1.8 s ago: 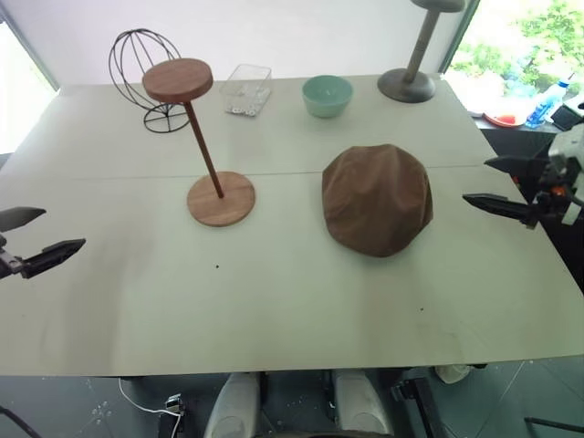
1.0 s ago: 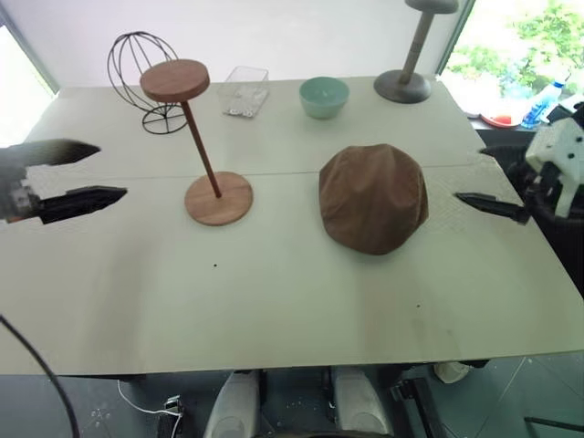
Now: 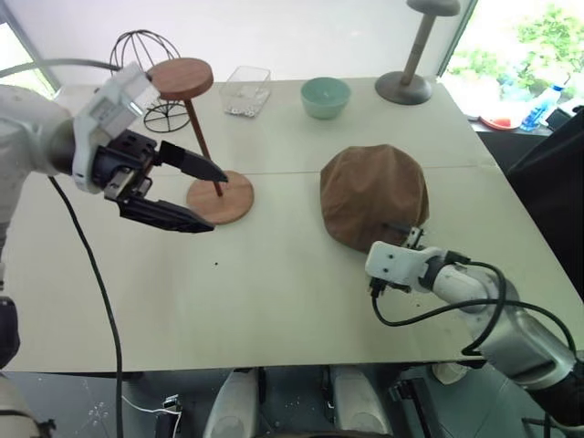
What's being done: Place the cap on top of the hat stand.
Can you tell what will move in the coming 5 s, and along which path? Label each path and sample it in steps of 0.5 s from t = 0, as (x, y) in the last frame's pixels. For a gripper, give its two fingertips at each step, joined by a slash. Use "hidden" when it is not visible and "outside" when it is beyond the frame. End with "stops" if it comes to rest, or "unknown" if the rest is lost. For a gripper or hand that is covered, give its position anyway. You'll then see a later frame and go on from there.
brown flat cap: (375, 200) (370, 190) (372, 178) (375, 167) (333, 16) (206, 65) (145, 92) (170, 96) (175, 107) (178, 108) (180, 108)
left gripper: (228, 179)/(214, 227) (233, 172)/(220, 222) (228, 160)/(220, 210) (223, 148)/(220, 198) (131, 94)/(161, 137) outside outside (13, 66)/(55, 102) (37, 85)/(84, 115) (86, 106)/(123, 152) (189, 100)/(205, 161)
right gripper: (381, 224)/(367, 253) (380, 196)/(369, 228) (383, 187)/(375, 209) (387, 178)/(382, 191) (363, 7)/(360, 26) (239, 46)/(241, 64) (184, 73)/(188, 91) (216, 81)/(218, 112) (241, 101)/(240, 154) (310, 129)/(308, 184) (371, 111)/(378, 154)

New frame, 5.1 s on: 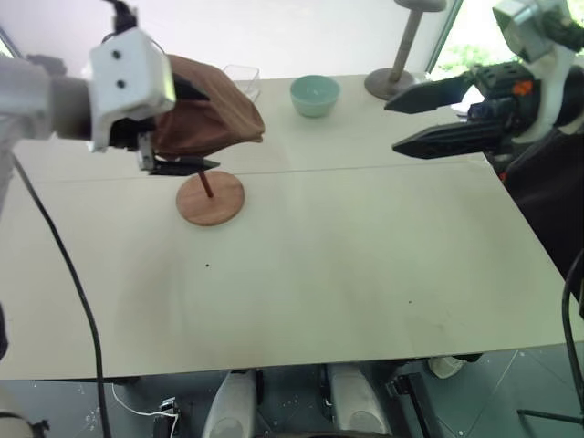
brown flat cap: (181, 108) (177, 107) (174, 106) (165, 104) (165, 102) (176, 79) (171, 66) (148, 63) (143, 99) (154, 117) (160, 119)
left gripper: (210, 99)/(221, 163) (203, 101)/(214, 157) (196, 103)/(207, 151) (190, 115)/(196, 139) (183, 109)/(185, 124) (180, 82)/(183, 99) (173, 67)/(176, 86) (145, 76)/(147, 99) (141, 123)/(141, 143) (122, 127)/(143, 170) (102, 138)/(129, 179)
right gripper: (383, 108)/(391, 148) (378, 100)/(390, 142) (373, 92)/(389, 136) (369, 88)/(388, 133) (369, 89)/(391, 134) (371, 93)/(396, 136) (375, 84)/(401, 125) (379, 78)/(404, 119) (379, 53)/(403, 88) (377, 51)/(400, 85) (367, 51)/(391, 83)

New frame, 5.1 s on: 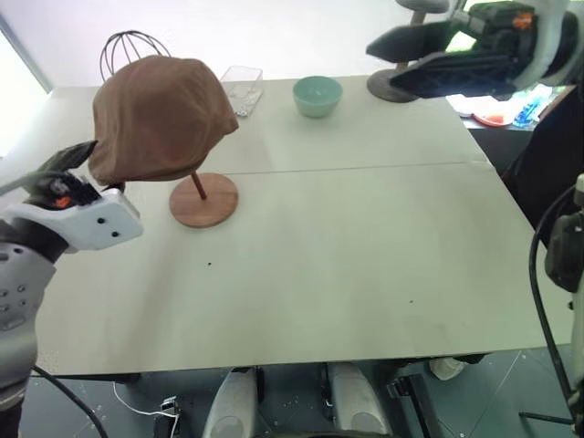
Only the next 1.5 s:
brown flat cap: (161, 119) (161, 118) (160, 112) (142, 124)
left gripper: (98, 141)/(125, 181) (91, 163)/(121, 196) (45, 178)/(92, 210) outside
right gripper: (365, 50)/(389, 82) (372, 70)/(392, 103) (380, 78)/(399, 113) (376, 75)/(394, 112)

